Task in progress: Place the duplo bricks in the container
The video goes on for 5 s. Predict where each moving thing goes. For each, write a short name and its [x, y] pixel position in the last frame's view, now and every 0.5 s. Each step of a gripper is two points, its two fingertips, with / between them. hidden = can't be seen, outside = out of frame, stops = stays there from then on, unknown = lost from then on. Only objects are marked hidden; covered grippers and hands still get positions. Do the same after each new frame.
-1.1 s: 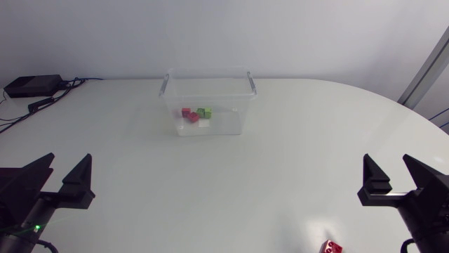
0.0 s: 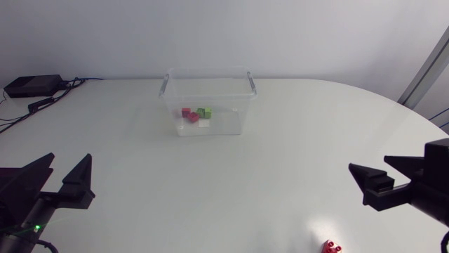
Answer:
red duplo brick: [331, 249] [331, 249] [331, 249] [331, 249] [331, 248] [327, 238] [316, 204] [287, 118] [239, 68] [236, 115] [235, 124]
robot's right gripper: [343, 170]/[380, 163] [342, 229]/[363, 200] outside/[348, 230] outside/[338, 243] outside/[335, 239] outside/[328, 245] [308, 211]/[314, 204] [283, 118]/[291, 114] [227, 67]/[246, 61] [284, 67]/[314, 59] [314, 108]/[351, 97]

